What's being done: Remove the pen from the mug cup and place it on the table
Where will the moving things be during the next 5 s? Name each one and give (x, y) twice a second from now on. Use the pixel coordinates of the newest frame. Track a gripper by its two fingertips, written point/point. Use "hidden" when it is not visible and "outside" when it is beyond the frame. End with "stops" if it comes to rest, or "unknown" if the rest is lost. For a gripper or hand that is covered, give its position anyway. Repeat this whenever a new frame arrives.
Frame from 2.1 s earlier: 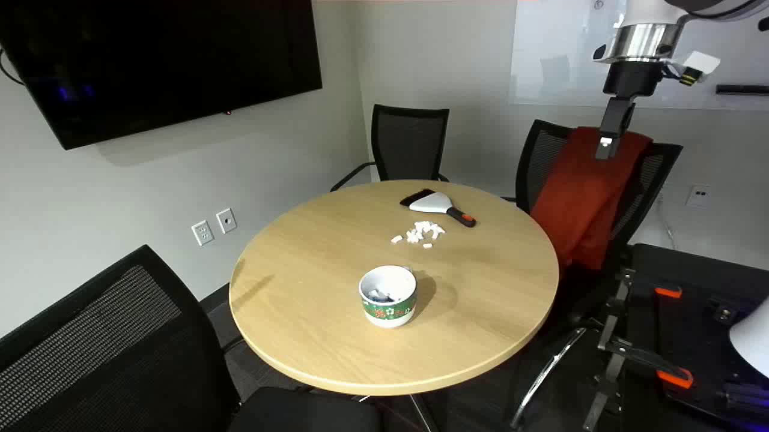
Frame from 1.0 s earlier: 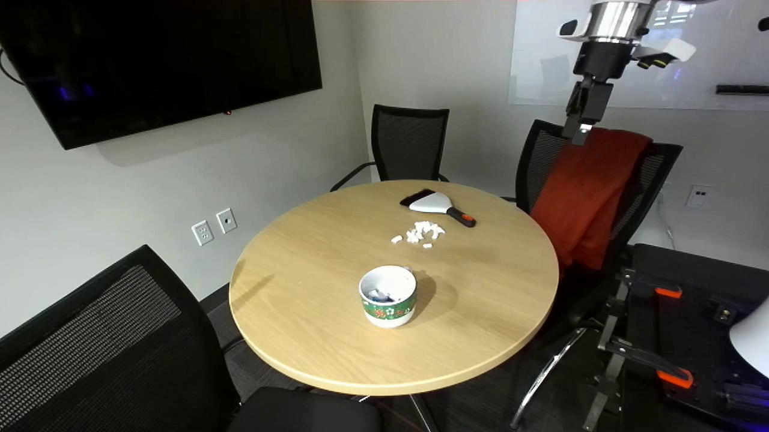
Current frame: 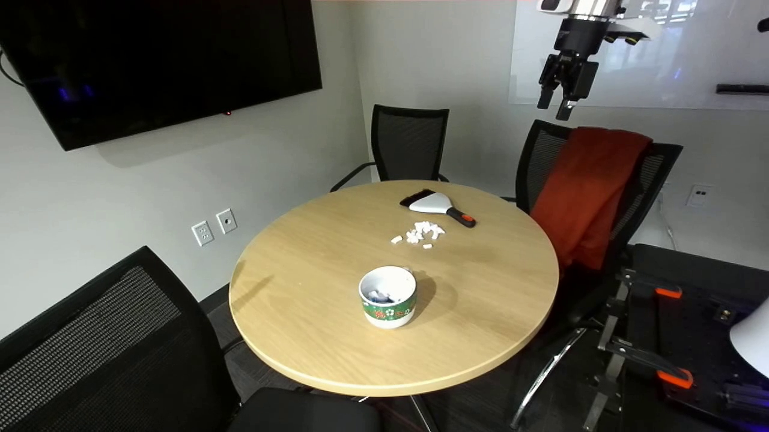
gripper: (540, 108)/(559, 119) (475, 170)/(506, 187) (461, 192)/(493, 210) (448, 203)/(488, 220) (419, 213)/(463, 229) (420, 222)/(463, 236) (420, 219)/(460, 227) (393, 241)/(431, 253) (391, 246)/(429, 258) (391, 246)/(429, 258) (388, 254)/(428, 266)

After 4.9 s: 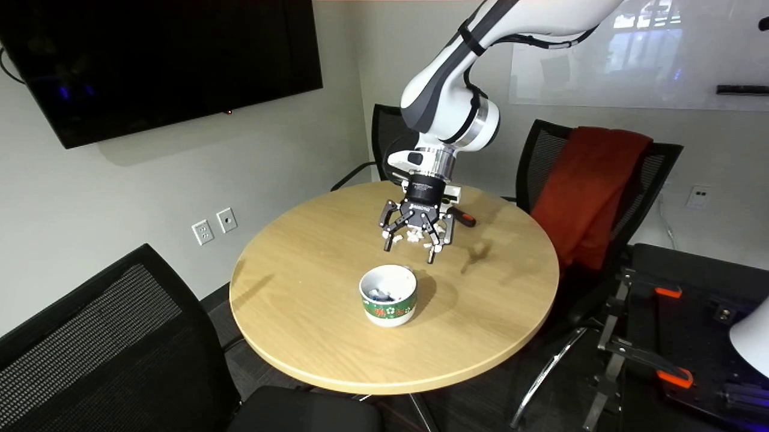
blue pen: (383, 299) (383, 299) (383, 299) (383, 299) (383, 299) (380, 298) (379, 287) (384, 282) (390, 285) (385, 281) (377, 281)
gripper: (388, 252)/(428, 264) (383, 263)/(421, 274) (378, 275)/(398, 282) (377, 284)/(393, 290) (372, 293)/(387, 298) (374, 298)/(381, 300) (370, 284)/(376, 287) (378, 282)/(385, 284) (385, 283)/(392, 285) (378, 278)/(384, 281) (370, 281)/(376, 284)

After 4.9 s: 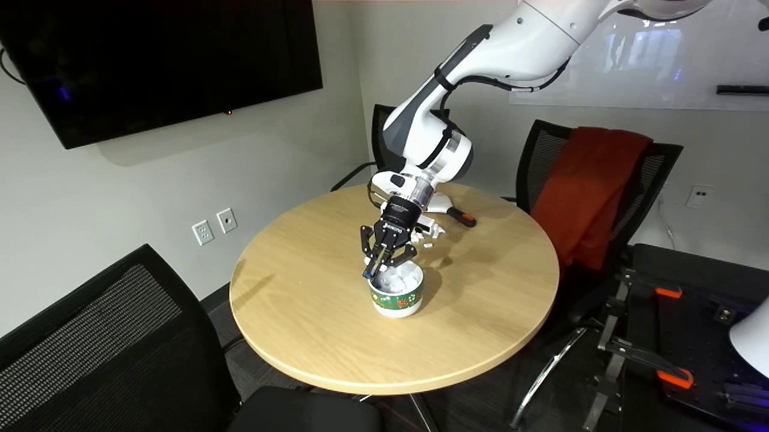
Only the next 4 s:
blue pen: (374, 280) (386, 285) (386, 280) (374, 274) (379, 226) (381, 201) (379, 228) (383, 247) (384, 253)
gripper: (366, 278)/(372, 281) (382, 285)/(388, 287) (380, 277)/(386, 280) (367, 274)/(373, 277) (378, 229)/(384, 232) (376, 192)/(381, 196) (380, 232)/(383, 235) (375, 243)/(378, 247) (364, 232)/(377, 246)

